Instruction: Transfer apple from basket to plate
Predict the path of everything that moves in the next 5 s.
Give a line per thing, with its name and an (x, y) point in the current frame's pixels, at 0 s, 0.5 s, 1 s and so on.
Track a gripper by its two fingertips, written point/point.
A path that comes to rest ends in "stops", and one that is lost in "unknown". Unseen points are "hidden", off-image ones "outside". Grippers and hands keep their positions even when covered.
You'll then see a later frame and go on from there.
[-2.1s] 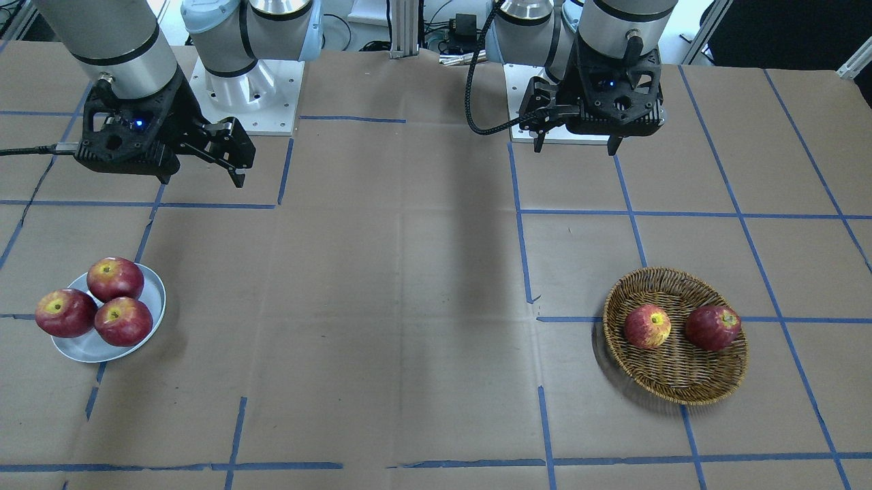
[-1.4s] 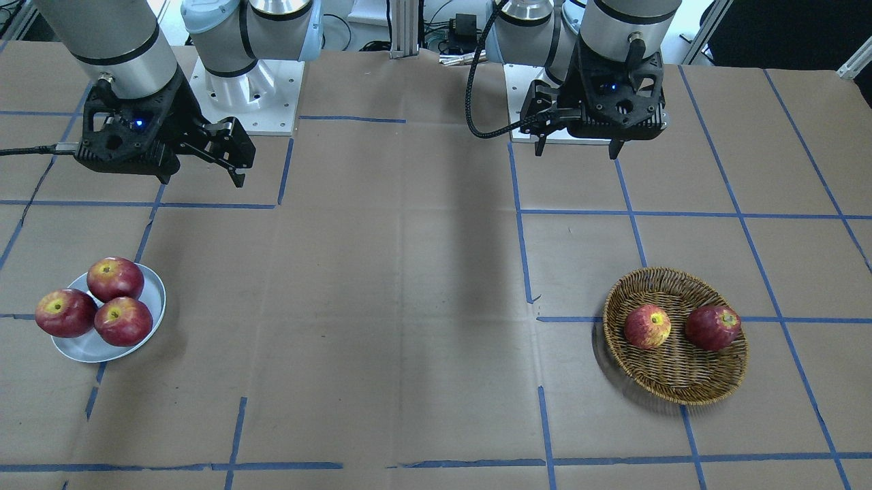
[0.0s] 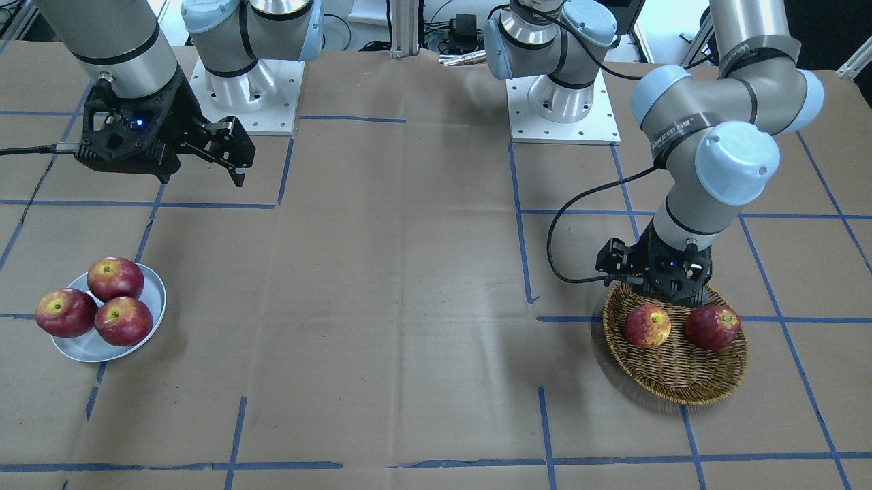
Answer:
robot's left gripper: (662, 295)/(608, 281) (673, 328)/(622, 311) (671, 335)/(622, 319) (665, 339)/(621, 324) (662, 342)/(633, 332) (658, 343)/(627, 335) (559, 333)/(528, 330) (456, 327)/(427, 325) (422, 318)/(394, 317) (417, 311)/(389, 310) (415, 307)/(387, 306)

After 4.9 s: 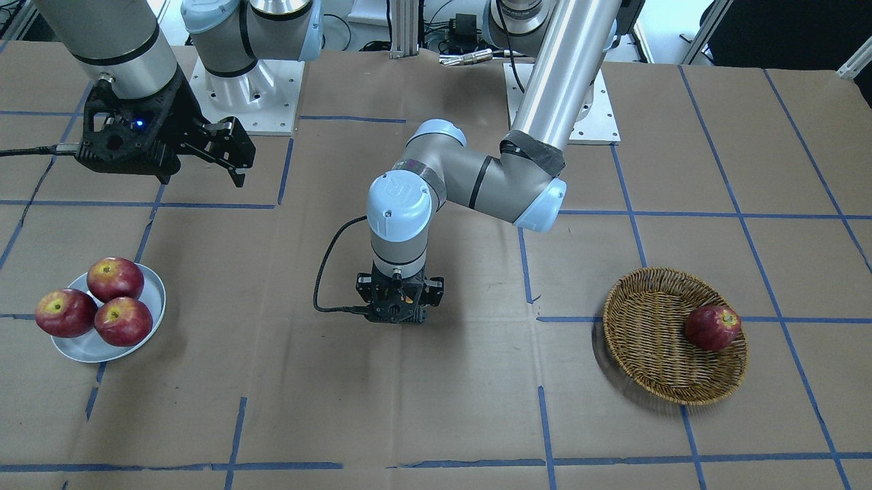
robot's left gripper: (416, 308)/(389, 306) (414, 307)/(386, 305) (423, 305)/(378, 301) (467, 281)/(412, 275) (571, 203)/(509, 194) (613, 154)/(550, 148) (615, 151)/(553, 145) (602, 159)/(541, 151) (594, 158)/(534, 149) stops
robot's right gripper: (240, 182)/(172, 179) (240, 182)/(172, 180) (240, 182)/(172, 180) (240, 182)/(173, 179) (241, 181)/(174, 179) (297, 206)/(230, 206) (398, 253)/(339, 254) (428, 286)/(376, 289) (422, 297)/(373, 302) stops

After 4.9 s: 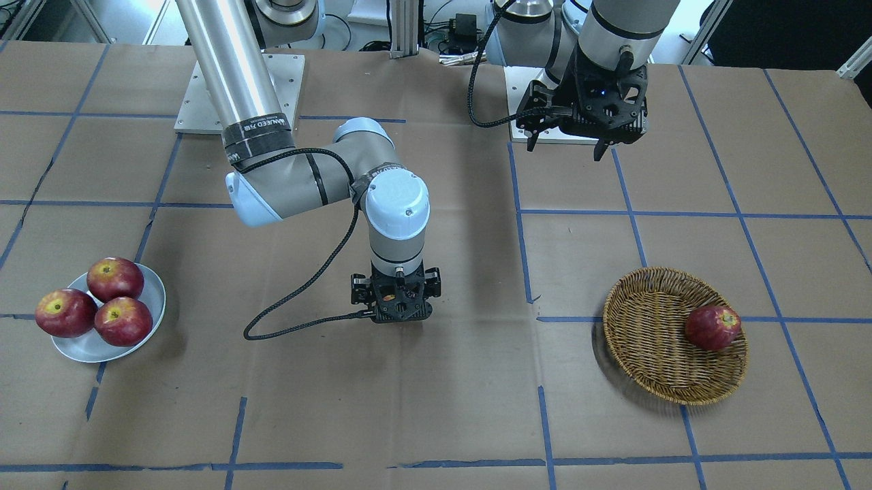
red-yellow apple: hidden hidden (370, 305) (291, 311) (218, 307) (147, 297) (75, 288) (70, 292) (74, 294) (79, 290) (82, 289)
robot's right gripper: (419, 301)/(373, 305) (413, 304)/(382, 307) (411, 311)/(381, 313) (336, 311)/(300, 313) (191, 307)/(151, 312) (90, 293)/(50, 301) (92, 287)/(56, 295) (95, 295)/(58, 303) (98, 295)/(61, 303) (106, 291)/(57, 301) (87, 286)/(20, 299)

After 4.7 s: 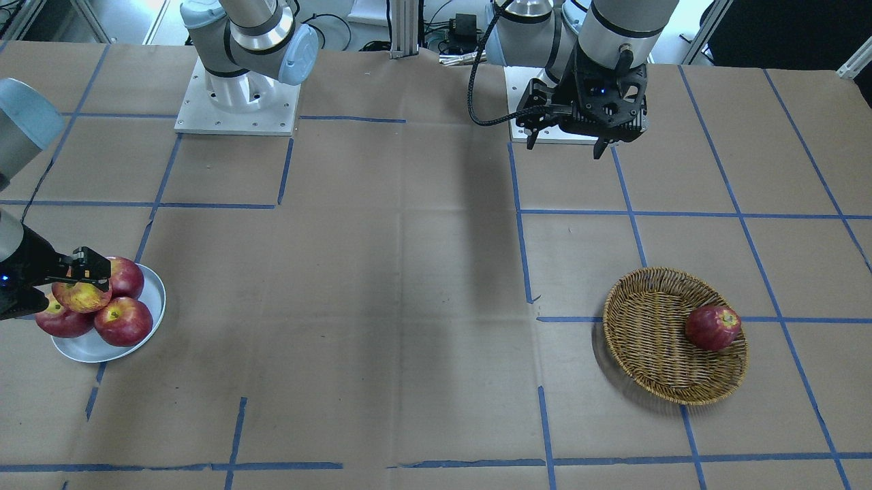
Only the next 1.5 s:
robot's right gripper: (104, 289)/(43, 302) (81, 278)/(8, 292) (154, 226)/(78, 236) (215, 179)/(144, 181)

